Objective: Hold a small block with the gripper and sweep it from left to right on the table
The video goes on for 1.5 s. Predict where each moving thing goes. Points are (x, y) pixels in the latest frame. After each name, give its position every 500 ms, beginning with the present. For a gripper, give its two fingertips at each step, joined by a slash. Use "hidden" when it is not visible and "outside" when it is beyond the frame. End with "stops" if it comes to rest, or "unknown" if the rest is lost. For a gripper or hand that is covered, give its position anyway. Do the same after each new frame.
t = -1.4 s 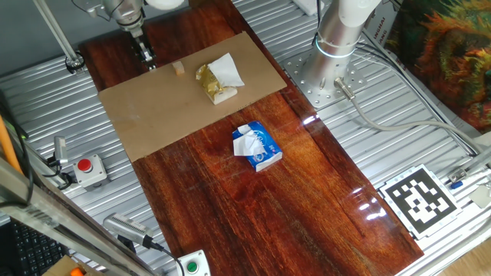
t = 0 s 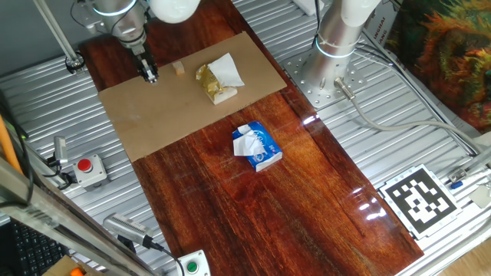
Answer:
robot gripper: (151, 83)/(156, 81) (148, 92)/(153, 90) stops

